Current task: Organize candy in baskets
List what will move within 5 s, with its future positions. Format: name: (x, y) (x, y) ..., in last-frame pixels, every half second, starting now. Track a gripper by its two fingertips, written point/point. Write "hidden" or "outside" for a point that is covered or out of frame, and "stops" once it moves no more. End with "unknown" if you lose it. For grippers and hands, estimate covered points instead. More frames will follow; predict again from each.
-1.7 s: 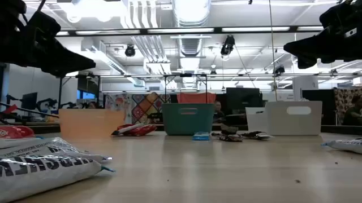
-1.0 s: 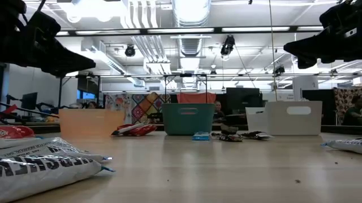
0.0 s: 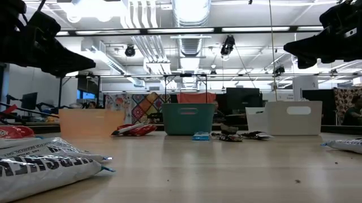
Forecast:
small red candy packet: (8, 133) (8, 133) (8, 133) (8, 133) (8, 133) (8, 133) (8, 133) (8, 133) (8, 133) (8, 133) (34, 110)
robot's left gripper: (94, 65)/(93, 63) (94, 65)/(93, 63) (94, 65)/(93, 63) (95, 59)/(94, 56) (93, 22)/(91, 16) (99, 29)/(98, 23) (32, 87)/(35, 82) (12, 104)/(16, 103) (9, 116)/(14, 118) (10, 132)/(14, 134) (17, 133)/(17, 133)
robot's right gripper: (286, 52)/(285, 53) (286, 52)/(285, 53) (286, 52)/(285, 53) (286, 52)/(285, 53) (283, 34)/(283, 35) (280, 38)/(280, 39) stops

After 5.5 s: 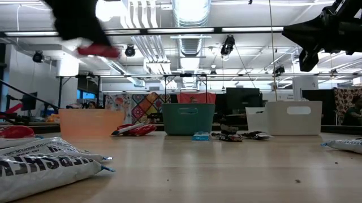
small red candy packet: (98, 51) (140, 56) (182, 60) hidden hidden hidden hidden hidden hidden hidden hidden
robot's left gripper: (115, 44)/(115, 44) (172, 6)/(172, 6) (186, 54)/(186, 54) (186, 81)/(186, 81) (185, 82)/(187, 82) (178, 54)/(180, 52) (155, 21)/(155, 14) (136, 22)/(135, 16) (131, 28)/(130, 23) stops
robot's right gripper: (282, 36)/(281, 38) (282, 35)/(281, 37) (282, 31)/(281, 33) (279, 36)/(278, 38) (279, 36)/(278, 38) (278, 34)/(277, 36) (256, 45)/(257, 47) (241, 55)/(242, 56) (252, 57)/(253, 58) (291, 65)/(292, 66) (329, 52)/(331, 54)

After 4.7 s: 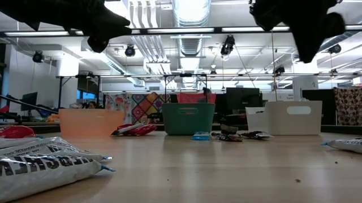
white Hershey's candy bar: (350, 145) (350, 145) (350, 145) (349, 145) (347, 144) (336, 138) (319, 126) (298, 109) (276, 91) hidden hidden
robot's left gripper: (130, 30)/(129, 25) (131, 28)/(130, 23) (131, 26)/(130, 21) (131, 27)/(130, 22) (132, 28)/(131, 23) (132, 28)/(131, 24) (132, 30)/(131, 24) (133, 40)/(132, 35) (130, 44)/(130, 37) (126, 53)/(126, 47) (125, 55)/(125, 49)
robot's right gripper: (307, 60)/(308, 61) (330, 51)/(338, 55) (326, 90)/(348, 93) (348, 139)/outside (346, 156)/outside (339, 153)/(343, 151) (271, 97)/(274, 98) (239, 65)/(241, 66) (263, 86)/(265, 86) (272, 100)/(274, 99) (269, 100)/(273, 99)

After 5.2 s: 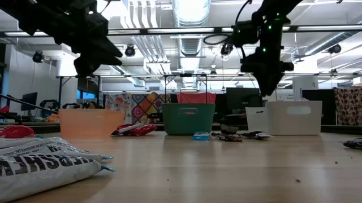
white Hershey's candy bar: (17, 143) (17, 143) (17, 143) (17, 143) (17, 143) (18, 142) (20, 140) (22, 138) (74, 77) (139, 1) (163, 7)
robot's left gripper: (120, 63)/(120, 57) (102, 69)/(103, 63) (69, 103)/(70, 97) (38, 117)/(39, 115) (30, 120)/(32, 119) (23, 133)/(26, 137) (23, 139)/(25, 144) (31, 140)/(31, 142) (107, 66)/(106, 62) outside outside
robot's right gripper: (264, 94)/(269, 93) (252, 67)/(256, 68) (243, 54)/(245, 57) (242, 54)/(245, 56) (243, 55)/(245, 56) (243, 55)/(245, 57) (243, 55)/(245, 57) (243, 54)/(245, 56) (232, 38)/(234, 42) (208, 8)/(208, 13) (191, 8)/(191, 13)

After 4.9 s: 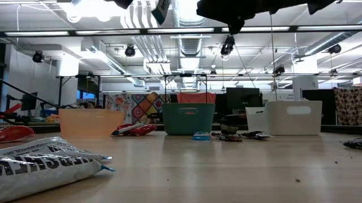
white Hershey's candy bar: (163, 5) (162, 17) (161, 15) (161, 14) (163, 15) (191, 53) (248, 87) (270, 101) (273, 103) hidden hidden
robot's left gripper: outside (163, 4)/outside (163, 1)/outside (163, 1)/outside (162, 1)/outside (140, 22)/(141, 14) (132, 31)/(134, 23) (131, 35)/(132, 27) (130, 36)/(131, 29) (126, 42)/(128, 35) (107, 62)/(108, 53)
robot's right gripper: (196, 7)/(196, 12) (179, 15)/(180, 21) (164, 6)/(168, 20) (153, 10)/(158, 21) (155, 14)/(158, 20) (187, 58)/(190, 61) (247, 90)/(251, 90) (271, 104)/(276, 103) (271, 105)/(277, 103) (266, 101)/(275, 99) (243, 76)/(251, 76)

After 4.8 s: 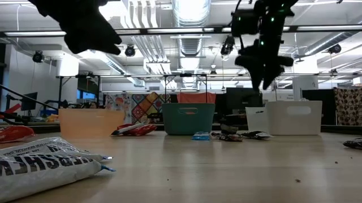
red KitKat packet: (16, 133) (16, 133) (16, 133) (16, 133) (15, 133) (18, 130) (36, 113) (53, 96) (74, 71) (105, 34) (137, 22)
long red candy packet: (8, 135) (8, 135) (8, 135) (8, 135) (8, 135) (9, 134) (12, 129) (15, 124) (24, 126) (34, 134) (34, 134)
robot's left gripper: (118, 52)/(119, 44) (79, 80)/(81, 71) (42, 94)/(45, 87) (27, 102)/(33, 99) (17, 121)/(22, 124) (12, 131)/(16, 136) (15, 134)/(15, 135) (37, 116)/(37, 116) (84, 71)/(84, 71) (121, 22)/(121, 21) (150, 16)/(150, 15)
robot's right gripper: (255, 89)/(264, 88) (223, 55)/(228, 59) (220, 41)/(223, 48) (221, 40)/(224, 47) (221, 40)/(224, 47) (222, 41)/(224, 48) (223, 44)/(225, 51) (226, 51)/(229, 58) (217, 43)/(220, 50) (200, 41)/(202, 48) (169, 22)/(170, 30)

